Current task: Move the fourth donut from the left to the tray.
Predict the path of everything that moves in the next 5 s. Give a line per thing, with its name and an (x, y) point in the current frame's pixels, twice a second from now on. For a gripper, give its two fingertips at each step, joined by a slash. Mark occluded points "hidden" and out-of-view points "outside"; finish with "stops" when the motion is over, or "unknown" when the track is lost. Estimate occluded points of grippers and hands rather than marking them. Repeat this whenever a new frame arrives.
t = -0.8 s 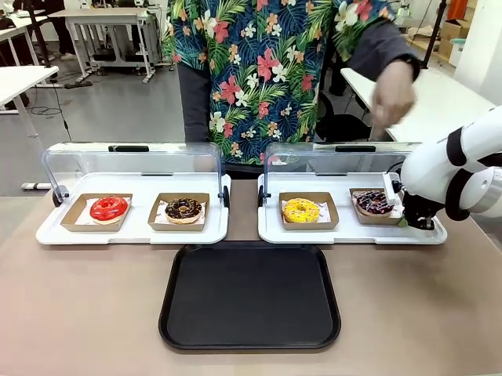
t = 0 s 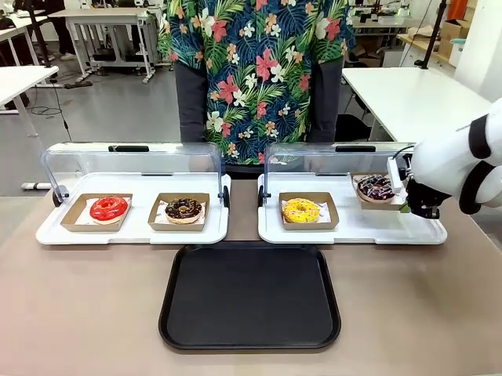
chocolate donut with white drizzle in cardboard box: (379, 190) (366, 190) (353, 190) (337, 190) (312, 194) (278, 217) (253, 240) (245, 258) (247, 274) (248, 279) (248, 279)
robot's right gripper: (403, 211)/(403, 211) (385, 215)/(385, 216) (358, 213)/(358, 214) (361, 213)/(361, 214) (334, 216)/(334, 217) (296, 244)/(296, 245) (274, 266)/(274, 267) (268, 289)/(268, 290) (269, 304)/(269, 305) (268, 311)/(268, 311) (266, 289)/(265, 324)

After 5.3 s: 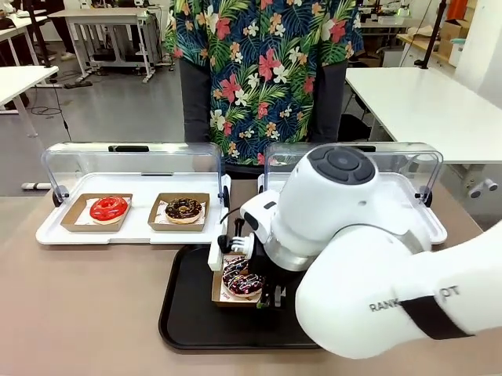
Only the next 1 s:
robot's right gripper: (262, 281)/(260, 308) (280, 247)/(279, 293) (298, 241)/(299, 285)

